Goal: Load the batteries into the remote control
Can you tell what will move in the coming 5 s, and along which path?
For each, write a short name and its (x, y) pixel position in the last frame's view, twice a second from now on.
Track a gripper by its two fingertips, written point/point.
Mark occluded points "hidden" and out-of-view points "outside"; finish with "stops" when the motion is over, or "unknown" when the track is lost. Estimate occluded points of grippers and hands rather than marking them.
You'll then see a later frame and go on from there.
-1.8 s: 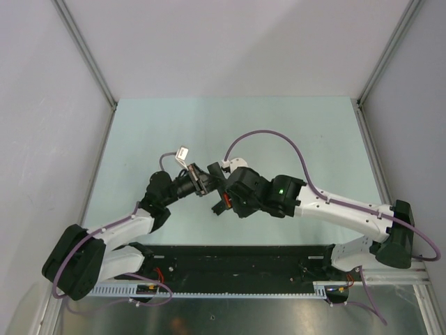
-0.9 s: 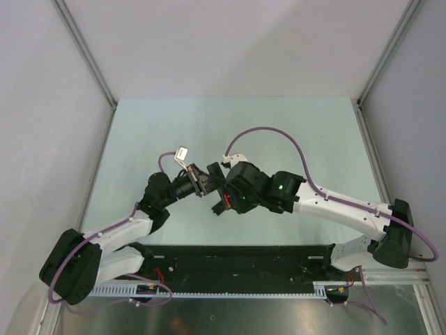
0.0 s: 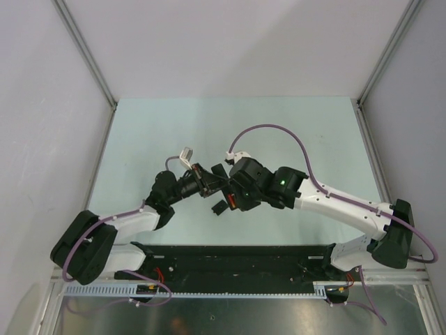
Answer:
black remote control: (226, 186) (227, 186) (228, 186) (228, 186) (229, 187) (230, 187) (229, 183) (209, 178) (199, 185) (198, 189) (198, 191)
small dark battery: (235, 200) (236, 200) (237, 200) (237, 200) (238, 201) (239, 214) (237, 217) (236, 216) (236, 216) hidden (259, 188)
robot's left gripper: (231, 181)/(232, 180) (233, 181)/(233, 180) (233, 181)/(234, 180) (234, 180)/(234, 180) (235, 181)/(235, 181) (235, 181)/(235, 181) (234, 176)/(234, 176) (212, 168)/(212, 168) (202, 178)/(202, 178) (202, 183)/(202, 183) (201, 183)/(201, 183)
robot's right gripper: (238, 204)/(239, 203) (239, 203)/(240, 203) (239, 204)/(240, 203) (239, 204)/(242, 203) (240, 203)/(244, 202) (241, 203)/(246, 201) (246, 190)/(256, 187) (252, 201)/(260, 198) (233, 211)/(240, 208) (234, 214)/(236, 212) (247, 201)/(247, 201)

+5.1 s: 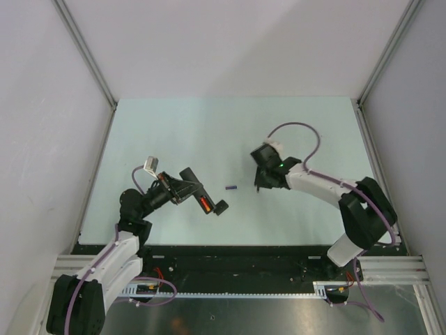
robot's right gripper: (258, 184)/(258, 184) (262, 181)/(262, 181) (262, 183)/(265, 186) (263, 179)/(272, 186) (252, 187)/(268, 183) (250, 192)/(267, 185) (253, 189)/(266, 183) (254, 188)/(263, 184) (255, 187)/(264, 185) (260, 178)/(268, 183) (267, 181)/(274, 187)

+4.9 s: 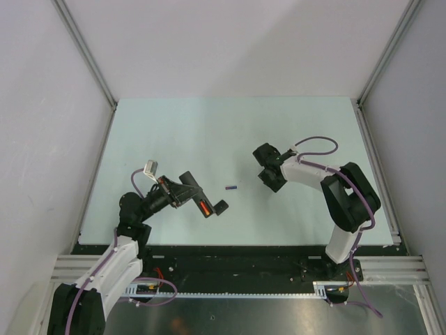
robot's right gripper: (266, 180)/(273, 187) (268, 181)/(277, 189) (266, 178)/(280, 188) (256, 180)/(270, 176) (262, 187)/(271, 182) (267, 189)/(275, 186) (266, 194)/(274, 191) (267, 194)/(273, 193) (269, 193)/(272, 192) (270, 192)/(270, 192) (253, 188)/(253, 188)

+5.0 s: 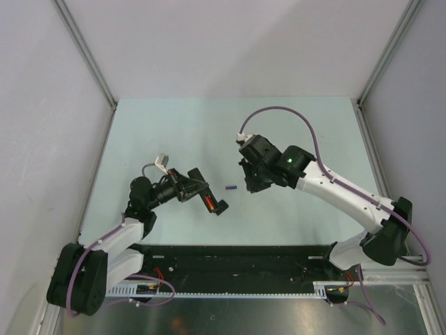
black remote control: (203, 191) (211, 188) (215, 186) stops
robot's left gripper: (208, 184)/(208, 183) (219, 181)/(219, 181) stops
robot's right gripper: (250, 187)/(250, 187) (235, 200)/(235, 200) (229, 208)/(229, 208) (233, 206)/(233, 206) (232, 206)/(232, 206) (231, 206)/(231, 206) (230, 205)/(230, 205) (229, 202)/(229, 202) (228, 202)/(231, 200) (229, 200)/(235, 197) (227, 195)/(236, 191)

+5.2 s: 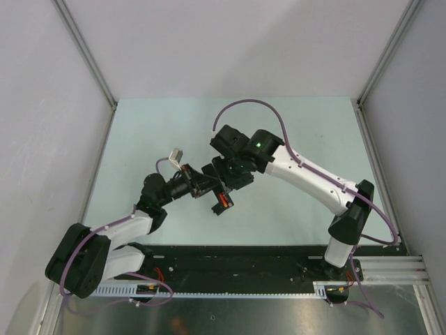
robot's right gripper: (226, 192)/(235, 188) (242, 203)/(256, 193) (233, 206)/(244, 195) (231, 208)/(240, 197) (231, 207)/(239, 198) (231, 206)/(238, 198) (231, 206)/(236, 200) (229, 207)/(235, 202) (229, 206)/(234, 203) (229, 206)/(235, 202) (229, 202)/(236, 198)

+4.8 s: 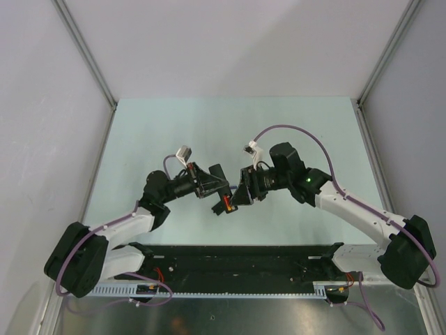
black remote control: (223, 188) (224, 188) (224, 186) (216, 188) (208, 189) (201, 192) (200, 196) stops
small dark battery: (231, 202) (231, 202) (231, 200) (224, 201) (217, 202) (211, 206) (209, 210) stops
black battery cover: (220, 207) (220, 207) (220, 207) (220, 207) (220, 207) (220, 207) (220, 207) (220, 207) (221, 207) (231, 202) (258, 187)
robot's left gripper: (229, 182)/(229, 182) (229, 181)/(229, 181) (229, 180)/(229, 179) (229, 180)/(229, 179) (221, 184)/(221, 183) (205, 184)/(205, 184) (204, 189)/(204, 188) stops
robot's right gripper: (229, 203)/(236, 199) (229, 201)/(234, 199) (230, 200)/(231, 199) (227, 198)/(234, 195) (242, 180)/(250, 177) (230, 206)/(241, 202) (217, 210)/(233, 201) (212, 209)/(226, 199) (219, 209)/(229, 202) (225, 208)/(235, 203) (254, 186)/(265, 191)

